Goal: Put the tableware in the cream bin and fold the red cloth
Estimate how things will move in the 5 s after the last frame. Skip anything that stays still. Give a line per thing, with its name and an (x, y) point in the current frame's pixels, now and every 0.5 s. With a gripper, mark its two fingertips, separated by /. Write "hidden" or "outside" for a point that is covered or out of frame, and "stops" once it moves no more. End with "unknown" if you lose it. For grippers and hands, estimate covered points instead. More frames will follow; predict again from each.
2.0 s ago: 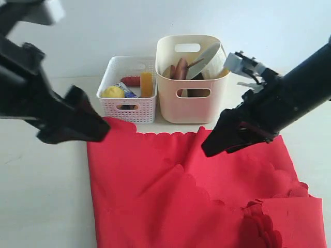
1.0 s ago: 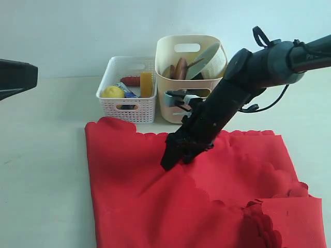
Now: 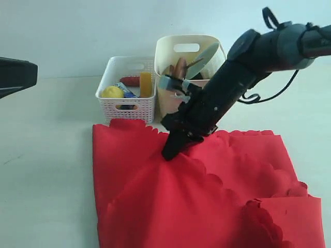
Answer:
red cloth: (201, 192) (211, 191) (226, 193) (229, 192) (227, 191) (226, 191) (242, 189) (277, 188) (288, 179) (292, 166) (288, 142)
robot's left gripper: outside/(56, 76) outside/(56, 78) outside/(57, 82) outside/(57, 89) outside/(57, 92) outside/(57, 92) outside/(57, 92) outside/(38, 81) outside outside outside
robot's right gripper: (165, 160)/(166, 160) (184, 137)/(185, 137) (262, 213)/(263, 213) (278, 224)/(318, 218) (289, 219)/outside (276, 221)/(315, 222) (306, 216)/(314, 216) outside outside outside outside

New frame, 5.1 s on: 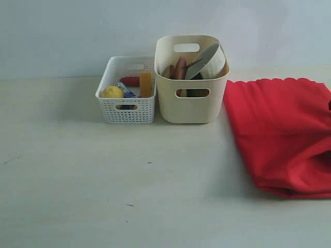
red cloth: (287, 136) (279, 114) (277, 109) (276, 111) stops
robot's right gripper: outside (324, 104)/(329, 107) (317, 94)/(326, 98) outside outside outside outside outside stops

